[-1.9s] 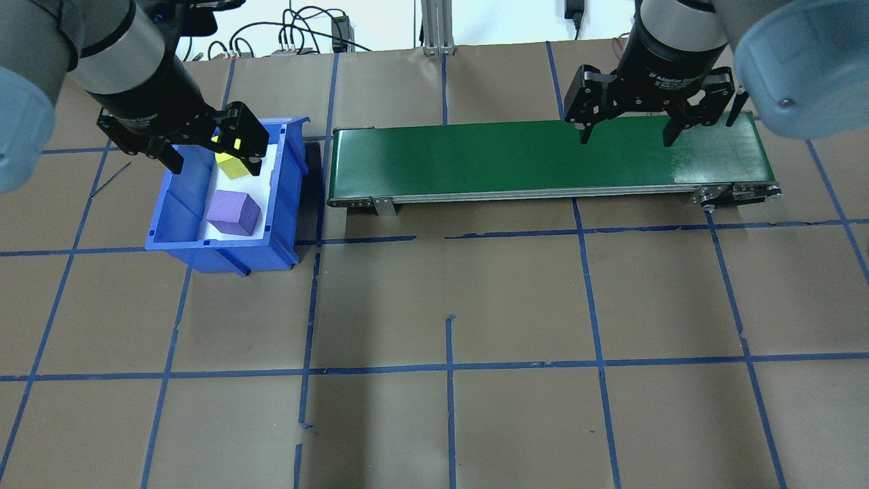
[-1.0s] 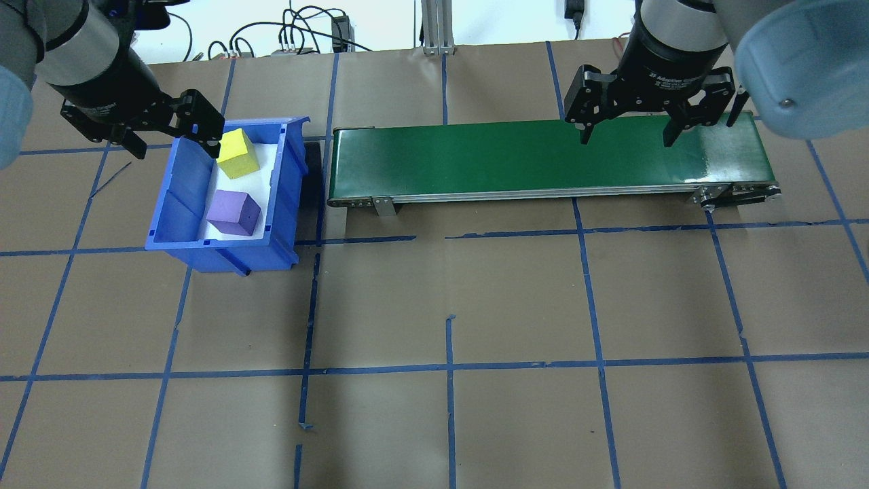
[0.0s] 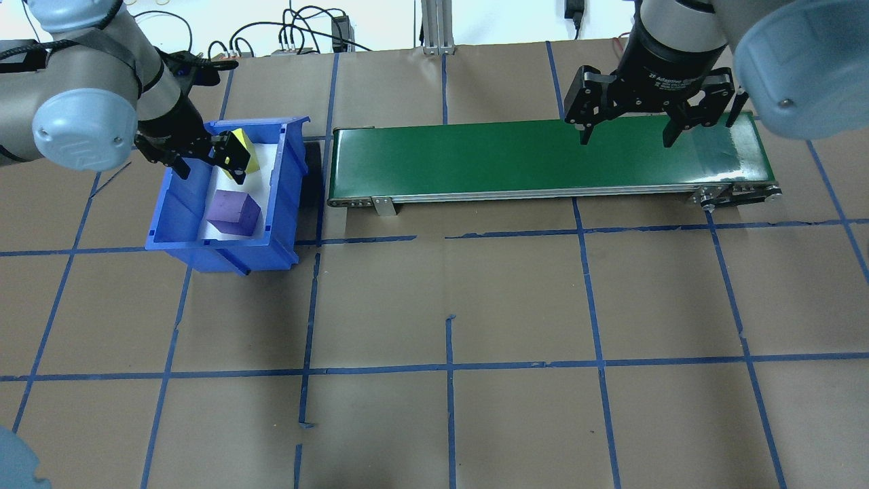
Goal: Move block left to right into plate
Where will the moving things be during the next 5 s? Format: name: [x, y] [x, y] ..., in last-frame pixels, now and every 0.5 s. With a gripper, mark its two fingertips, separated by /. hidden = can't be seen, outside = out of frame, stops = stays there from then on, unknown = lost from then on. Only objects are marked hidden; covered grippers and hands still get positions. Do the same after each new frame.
purple block: [234, 213] [234, 213] [234, 213] [234, 212] [232, 212] [223, 194] [232, 148] [267, 118] [322, 139] [351, 153] [370, 156]
robot's left gripper: [189, 176]/[241, 181] [204, 197]/[252, 203] [202, 197]/[250, 204] [205, 197]/[252, 203] [221, 211]/[247, 214] [219, 200]/[235, 203] [196, 129]/[218, 133] [253, 112]/[275, 116] [311, 137]/[330, 140] [332, 148]/[373, 157] [331, 142]/[378, 149]

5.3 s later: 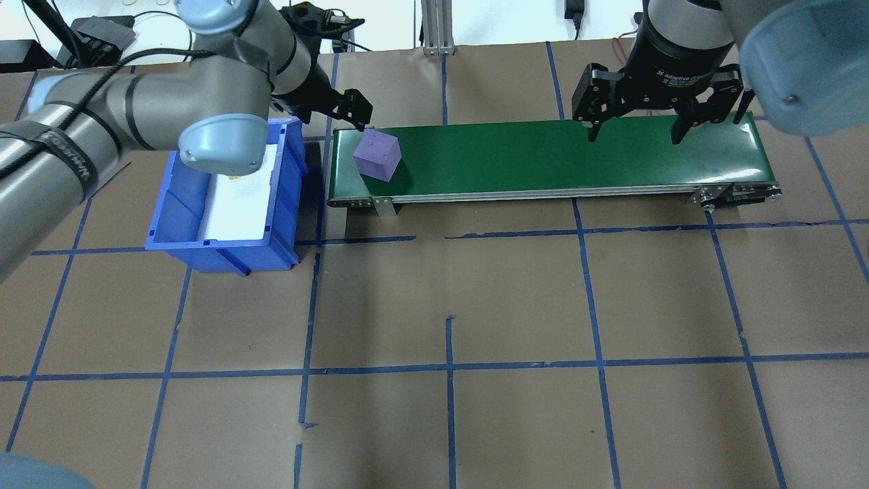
purple block: [377, 155] [392, 155] [411, 153] [427, 153] [444, 152] [462, 152] [479, 151] [496, 150] [515, 149] [533, 148] [549, 148]
yellow block: hidden [235, 153] [235, 153] [235, 153] [235, 153] [235, 153] [235, 153] [240, 131] [269, 116] [312, 121] [341, 140]
robot's left gripper: [308, 117]/[359, 124] [202, 84]/[258, 89] [185, 124]/[237, 118] [205, 142]/[252, 127] [210, 154]/[255, 140] [213, 162]/[253, 151] [231, 163]/[243, 159] [227, 143]/[240, 140] [263, 108]/[278, 106] [304, 125]/[319, 123] [334, 146]/[350, 144]
robot's right gripper: [594, 134]/[671, 137] [607, 124]/[684, 128] [662, 102]/[741, 114] [745, 92]/[826, 113] [793, 90]/outside [798, 105]/outside [801, 132]/outside [787, 131]/[863, 137] [775, 125]/[838, 131] [755, 134]/[801, 147] [737, 138]/[773, 155]

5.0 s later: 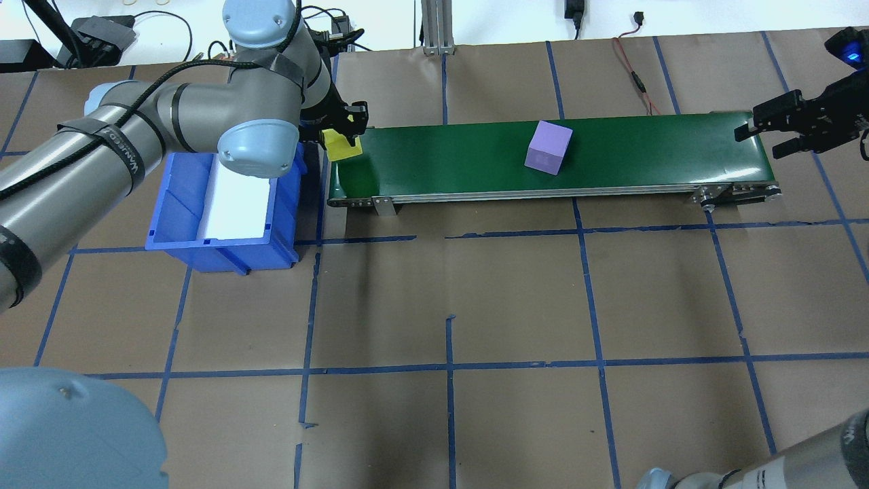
purple block: [549, 148] [566, 147] [586, 147] [606, 145] [618, 145] [639, 143] [661, 143] [679, 142] [696, 141] [711, 141] [716, 141]
yellow block: [341, 140] [354, 149] [376, 153] [394, 152] [407, 151] [427, 151] [448, 150] [465, 149] [482, 149] [500, 148] [516, 147]
robot's left gripper: [334, 146]/[349, 143] [332, 154]/[381, 148] [333, 142]/[385, 137] [285, 135]/[346, 128] [215, 144]/[287, 135] [185, 154]/[263, 151] [181, 154]/[260, 151] [185, 165]/[263, 163] [189, 166]/[267, 163] [190, 164]/[267, 161] [182, 160]/[258, 159]
robot's right gripper: [737, 138]/[773, 155] [735, 144]/[770, 162] [731, 149]/[766, 168] [730, 150]/[765, 168] [732, 147]/[767, 167] [741, 124]/[777, 147] [707, 118]/[744, 142] [699, 110]/[735, 137] [695, 116]/[730, 142] [693, 122]/[729, 147] [695, 128]/[723, 147]

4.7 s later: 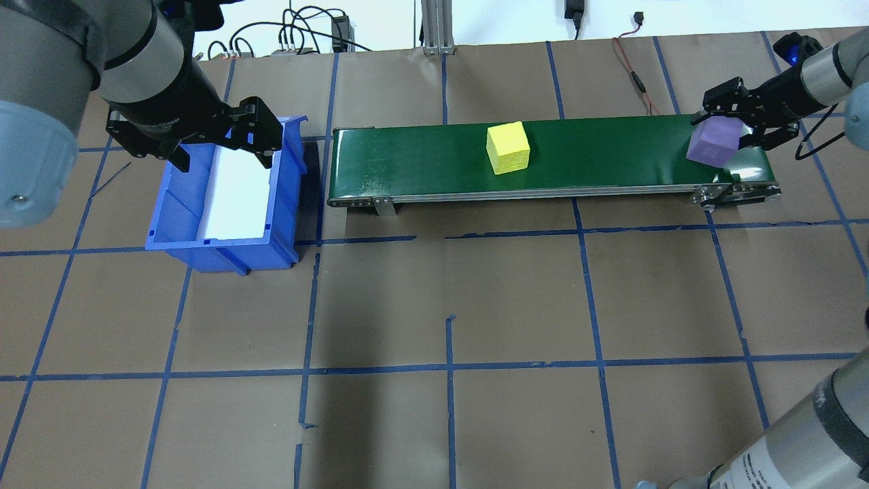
purple block: [716, 141] [717, 141] [734, 140] [767, 133] [845, 161] hidden hidden hidden hidden hidden hidden
yellow block: [508, 148] [521, 147] [543, 146] [557, 146] [573, 145] [597, 144] [616, 143] [632, 143] [645, 143] [668, 141] [687, 141]
robot's left gripper: [189, 164]/[266, 161] [167, 157]/[243, 157] [165, 162]/[238, 160] [161, 163]/[235, 161] [158, 158]/[234, 156] [159, 156]/[235, 154] [164, 156]/[239, 155] stops
robot's right gripper: [693, 122]/[729, 148] [700, 136]/[718, 147] [713, 140]/[729, 149] [778, 136]/[799, 141] outside outside outside outside [821, 129]/outside [715, 108]/[759, 110] [671, 127]/[711, 127]

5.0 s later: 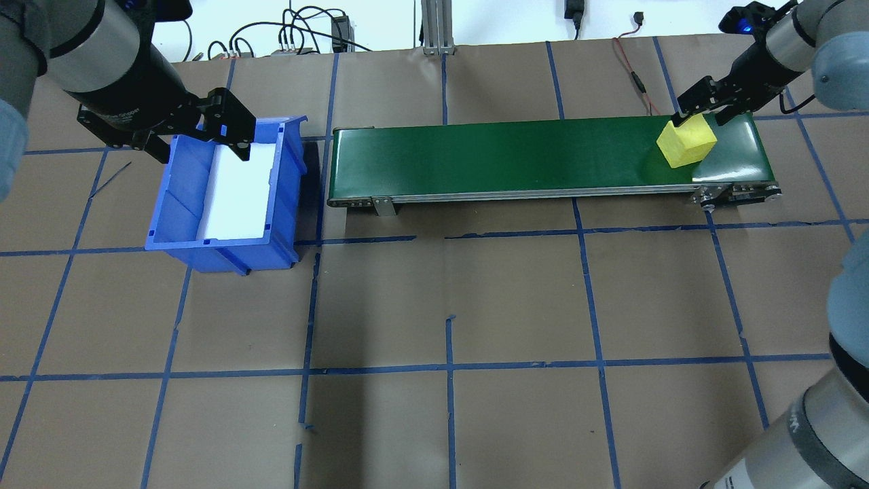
yellow block: [687, 141] [695, 144] [702, 145] [769, 149] hidden hidden hidden hidden hidden hidden hidden
robot's right gripper: [671, 127]/[712, 126] [665, 143]/[698, 141] [686, 150]/[707, 148] [746, 146]/[771, 141] outside outside outside outside outside outside [804, 162]/outside

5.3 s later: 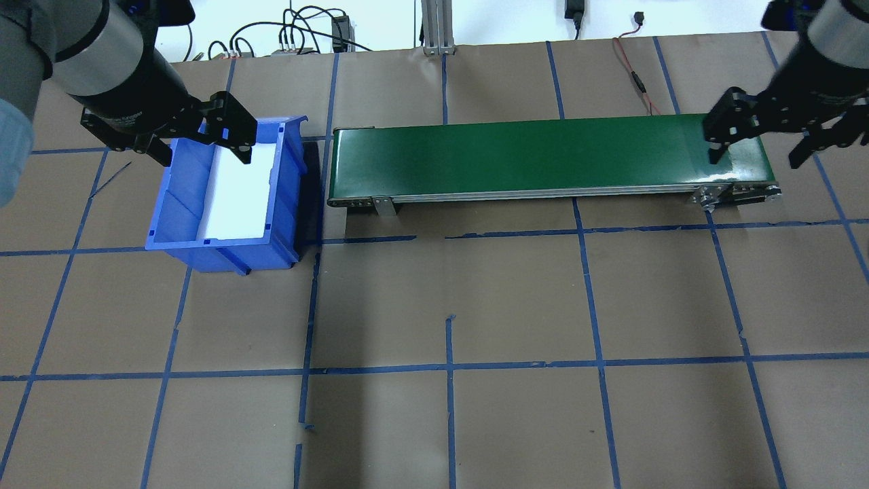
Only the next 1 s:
robot's right gripper: [716, 158]/[792, 163] [600, 152]/[674, 165] [582, 144]/[656, 157]

